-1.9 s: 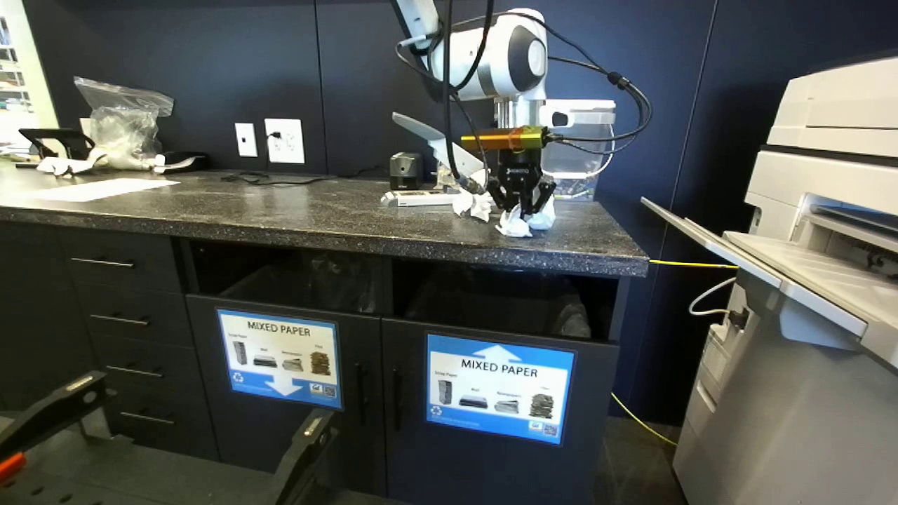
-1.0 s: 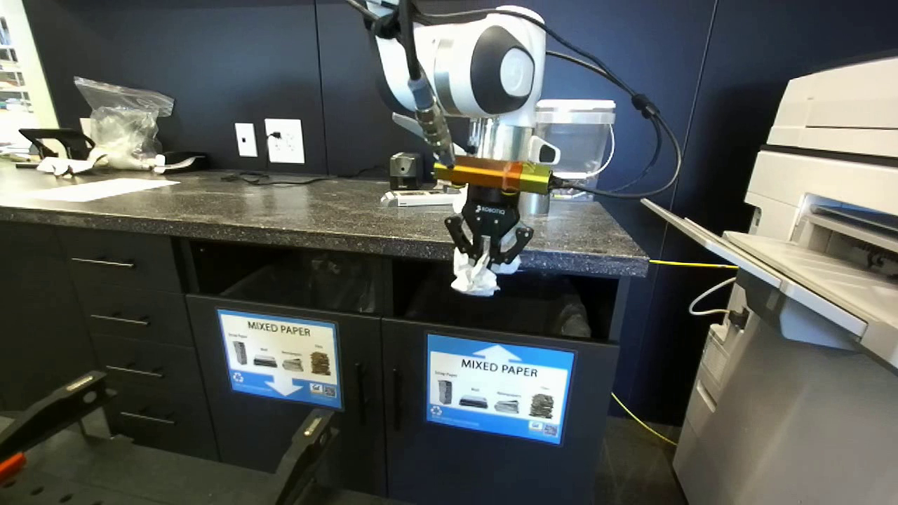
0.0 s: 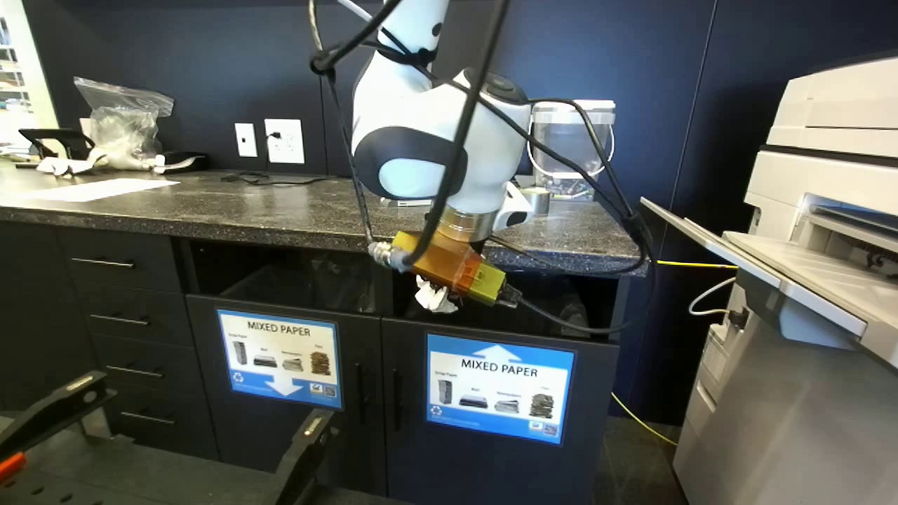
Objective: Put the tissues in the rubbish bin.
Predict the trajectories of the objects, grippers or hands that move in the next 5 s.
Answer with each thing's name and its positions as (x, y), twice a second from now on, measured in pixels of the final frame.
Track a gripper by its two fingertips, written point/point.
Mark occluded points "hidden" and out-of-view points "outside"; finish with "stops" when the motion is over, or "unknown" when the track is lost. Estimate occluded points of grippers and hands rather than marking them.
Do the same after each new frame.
gripper: (445, 300)/(440, 297) (441, 335)/(435, 332) (460, 315)/(456, 312) (457, 304)/(452, 302) (455, 294)/(451, 292) (467, 297)/(455, 292) (482, 306)/(450, 293) (499, 303)/(460, 290) (487, 308)/(445, 298) (464, 287)/(414, 283) (465, 199)/(416, 193)

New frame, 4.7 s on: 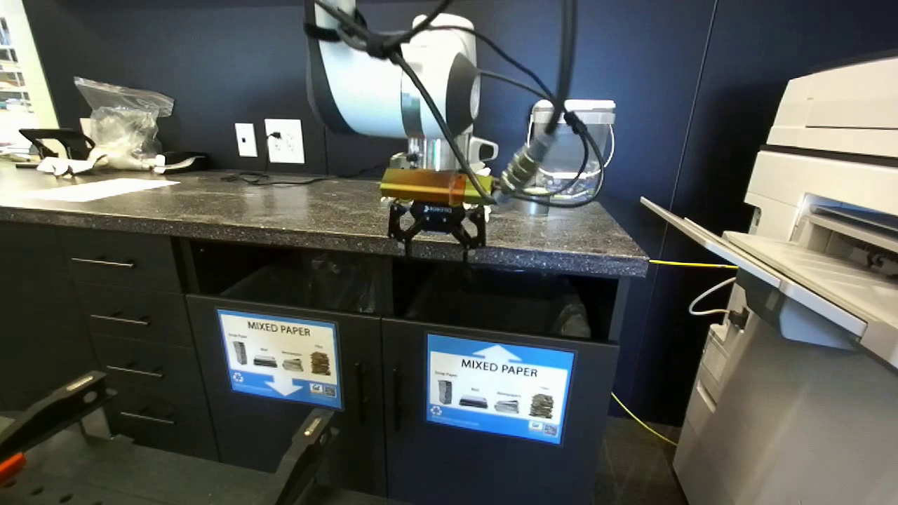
crumpled white tissue: (476, 198) (476, 198) (476, 198) (476, 198) (476, 199) (477, 200) (480, 203) (481, 203) (478, 207) (480, 214) (480, 234)
gripper: (463, 268)/(412, 263) (465, 173)/(417, 168) (469, 167)/(426, 165) (479, 184)/(440, 182) (491, 190)/(454, 189) (494, 197)/(457, 197) (491, 202)/(466, 202) (483, 205)/(477, 205) (480, 212)/(477, 212) (481, 222)/(478, 222) (493, 238)/(489, 238)

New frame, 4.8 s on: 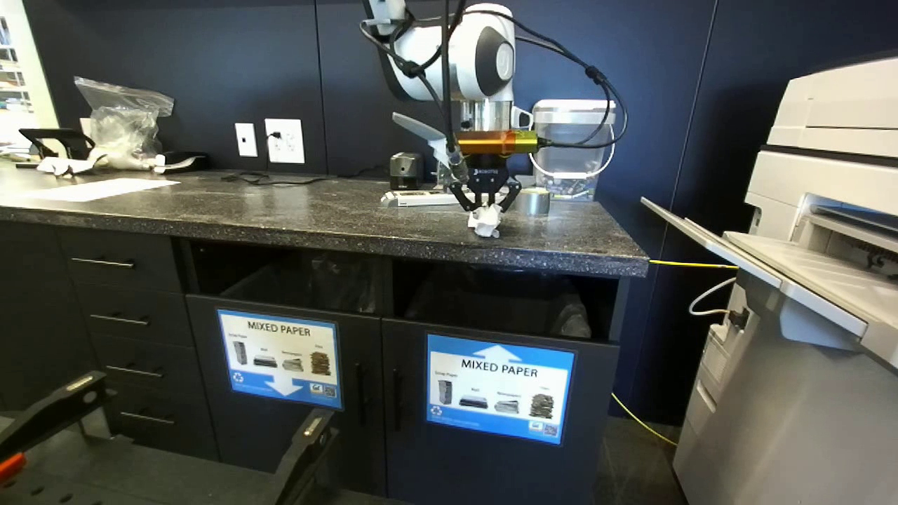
crumpled white tissue: (485, 220) (472, 255) (458, 290) (448, 318) hidden hidden hidden hidden hidden hidden hidden
gripper: (488, 231)/(485, 231) (494, 248)/(490, 248) (475, 303)/(470, 302) (450, 313)/(447, 312) (444, 326)/(441, 324) (453, 316)/(450, 315) (461, 300)/(459, 298) (463, 295)/(460, 293) (466, 290)/(461, 287) (477, 293)/(452, 281) (485, 305)/(449, 292)

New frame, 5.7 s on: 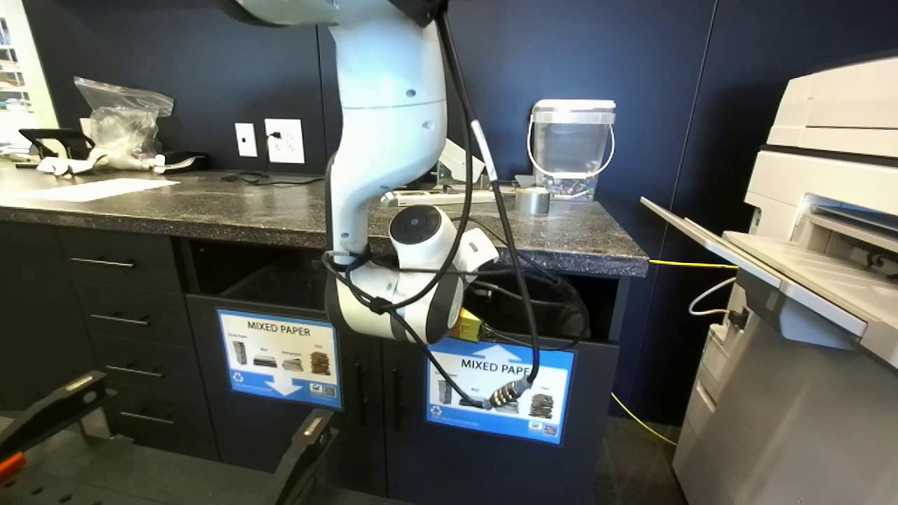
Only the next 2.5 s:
gripper: (486, 307)/(446, 300) (473, 309)/(428, 305) (456, 291)/(400, 284) (443, 209)/(375, 201) (395, 136)/(317, 130) (266, 39)/(177, 41)

